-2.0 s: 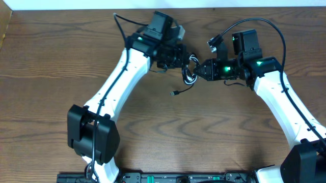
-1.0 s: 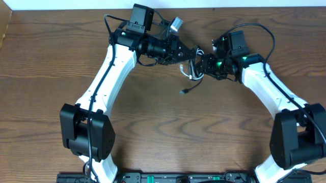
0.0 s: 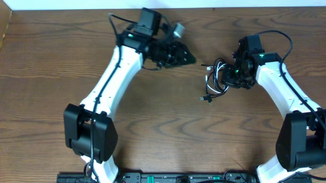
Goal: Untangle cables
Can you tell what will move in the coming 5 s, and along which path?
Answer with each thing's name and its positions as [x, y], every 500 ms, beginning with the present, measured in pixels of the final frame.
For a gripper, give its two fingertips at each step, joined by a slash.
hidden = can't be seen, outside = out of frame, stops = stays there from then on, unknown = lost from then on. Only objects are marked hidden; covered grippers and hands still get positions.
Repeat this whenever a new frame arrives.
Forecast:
black cable bundle: [216, 81] [217, 81] [216, 82] [212, 83] [182, 81] [195, 83] [193, 85] [194, 82] [195, 80] [189, 82] [193, 81]
white cable: [215, 78] [217, 78] [216, 80] [215, 80] [184, 81] [197, 78] [195, 81] [196, 78] [196, 77] [189, 81] [192, 79]
robot's left gripper: [193, 61]/[200, 60] [210, 79]/[215, 78] [216, 76]/[222, 74] [214, 75]/[215, 75] [191, 74]/[192, 74] [199, 72]/[200, 72] [199, 74]/[199, 73] [200, 73]/[200, 73] [196, 73]/[196, 73] stops
robot's right gripper: [224, 82]/[225, 82] [226, 83]/[226, 83] [226, 83]/[226, 83] [225, 83]/[228, 84] [223, 77]/[233, 81] [205, 75]/[216, 74] [201, 73]/[211, 69] [208, 71]/[208, 71] [234, 66]/[234, 66] [230, 81]/[231, 81] [204, 73]/[215, 71]

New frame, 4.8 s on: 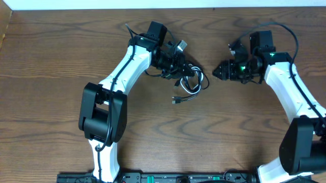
black cable bundle: [192, 82] [194, 80] [197, 77] [200, 74] [198, 76] [195, 76] [195, 84] [192, 91] [188, 88] [190, 89] [194, 92]
white cable: [192, 80] [193, 77] [193, 73] [194, 70] [194, 68] [191, 66] [190, 75] [186, 83] [183, 77] [188, 78] [194, 81]
robot's left gripper: [196, 73]/[196, 73] [197, 73]/[197, 73] [193, 72]/[193, 71] [185, 68]/[186, 67] [190, 59]/[190, 59] [192, 58]/[193, 58] [199, 70]/[200, 70] [198, 75]/[199, 75] [187, 66]/[187, 65] [194, 74]/[195, 73] [192, 73]/[193, 73]
robot's right gripper: [212, 72]/[223, 73] [197, 78]/[203, 75] [214, 75]/[214, 75] [234, 85]/[234, 85] [232, 88]/[240, 92] [215, 73]/[220, 74] [199, 66]/[204, 67] [196, 69]/[202, 68] [196, 74]/[201, 72] [193, 73]/[196, 72] [199, 78]/[199, 78]

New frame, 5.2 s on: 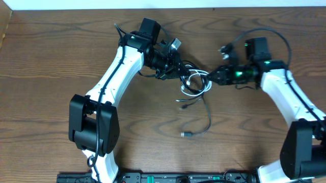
black cable bundle: [196, 93] [192, 93] [189, 93] [187, 91] [189, 90] [192, 88] [193, 89] [192, 90] [197, 91] [197, 88] [195, 87]
white cable: [197, 82] [193, 82] [189, 81] [188, 81] [191, 83] [196, 85] [188, 81] [190, 81] [196, 82] [195, 79] [195, 77]
robot's left gripper: [190, 72]/[191, 72] [182, 68]/[183, 67] [188, 71]/[189, 71] [186, 70]/[187, 69] [187, 69]/[187, 69] [187, 70]/[188, 70] [187, 70]/[187, 70] [190, 72]/[190, 72] [195, 72]/[195, 72] [195, 66]/[195, 65] [194, 66]/[195, 65]
robot's right gripper: [210, 77]/[210, 77] [238, 85]/[238, 85] [196, 74]/[204, 72] [192, 78]/[196, 77] [200, 81]/[200, 81] [221, 89]/[221, 89] [209, 81]/[215, 82] [201, 65]/[213, 63] [196, 69]/[203, 72] [190, 65]/[197, 69] [189, 59]/[194, 62]

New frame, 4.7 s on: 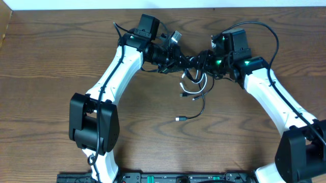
black cable bundle: [196, 87] [195, 87] [194, 87] [194, 89] [194, 92] [193, 91] [191, 89] [192, 89] [192, 93] [199, 87] [198, 70]
white cable: [195, 78] [195, 77] [195, 75] [194, 79] [192, 84] [192, 83] [190, 81] [192, 80] [194, 81] [201, 82] [201, 70]
robot's left gripper: [194, 65]/[194, 65] [195, 66]/[196, 66] [188, 72]/[188, 72] [181, 77]/[181, 77] [190, 78]/[190, 78] [191, 74]/[191, 74] [189, 71]/[189, 71] [191, 72]/[192, 72] [184, 79]/[185, 79] [194, 78]/[195, 79] [197, 67]/[197, 67]
robot's right gripper: [190, 62]/[197, 65] [189, 60]/[192, 62] [197, 59]/[197, 59] [217, 58]/[217, 58] [210, 65]/[211, 65] [192, 66]/[199, 67] [189, 74]/[194, 75] [193, 76]/[193, 76] [214, 67]/[214, 67] [214, 71]/[214, 71] [203, 77]/[207, 79]

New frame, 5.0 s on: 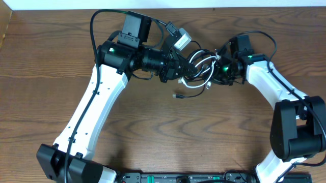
black cable bundle: [198, 70] [192, 70] [188, 70] [187, 69] [186, 66] [191, 72] [197, 78] [206, 82] [211, 85] [211, 84] [202, 81]
white cable: [201, 70] [194, 69] [190, 69] [189, 66] [190, 65] [194, 65] [200, 68] [207, 76] [212, 80] [212, 79] [204, 75]
robot's left gripper: [197, 67]/[197, 67] [192, 63]/[193, 63] [188, 58]/[189, 58] [189, 56]/[190, 56] [189, 55]/[190, 55] [179, 65]/[180, 66] [172, 70]/[182, 74] [175, 70]/[186, 74] [189, 72]/[197, 74] [197, 78]/[199, 78] [194, 76]/[194, 76]
robot's right gripper: [203, 77]/[207, 79] [213, 63]/[228, 66] [203, 66]/[215, 61] [194, 70]/[202, 63] [190, 69]/[192, 67] [205, 65]/[205, 65] [212, 68]/[212, 68] [218, 78]/[218, 78] [218, 83]/[218, 83] [218, 83]/[218, 83] [208, 89]/[208, 89]

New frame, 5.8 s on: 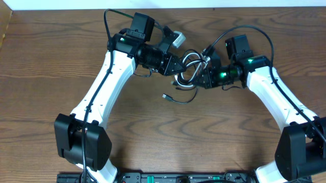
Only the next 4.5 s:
black cable bundle: [187, 77] [188, 75] [187, 74] [187, 74] [186, 76] [185, 79] [183, 81] [181, 84] [179, 86] [178, 88]
white cable: [191, 69] [190, 67] [192, 70] [191, 71] [190, 73] [189, 75] [188, 76] stops
robot's right gripper: [193, 80]/[193, 80] [193, 71]/[197, 71] [202, 78]/[210, 79] [202, 67]/[207, 70] [191, 63]/[193, 66] [189, 60]/[192, 64] [191, 59]/[195, 64] [185, 65]/[188, 69] [185, 65]/[189, 69] [177, 73]/[177, 73]

